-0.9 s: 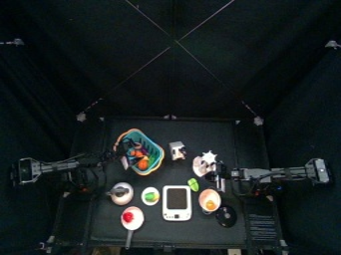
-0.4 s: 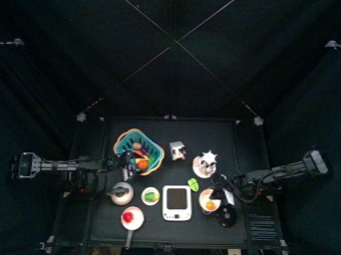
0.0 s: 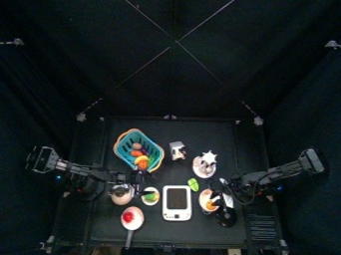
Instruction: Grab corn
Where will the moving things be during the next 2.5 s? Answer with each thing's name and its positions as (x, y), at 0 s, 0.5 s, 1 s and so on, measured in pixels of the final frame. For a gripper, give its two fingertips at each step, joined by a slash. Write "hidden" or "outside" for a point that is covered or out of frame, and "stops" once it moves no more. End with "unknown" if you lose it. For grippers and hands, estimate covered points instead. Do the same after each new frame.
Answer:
robot's left gripper: (157, 180)/(154, 194) (155, 184)/(153, 197) (154, 194)/(150, 206) (156, 193)/(153, 205) (157, 194)/(154, 204) (158, 188)/(155, 200)
robot's right gripper: (212, 205)/(209, 195) (203, 196)/(203, 187) stops

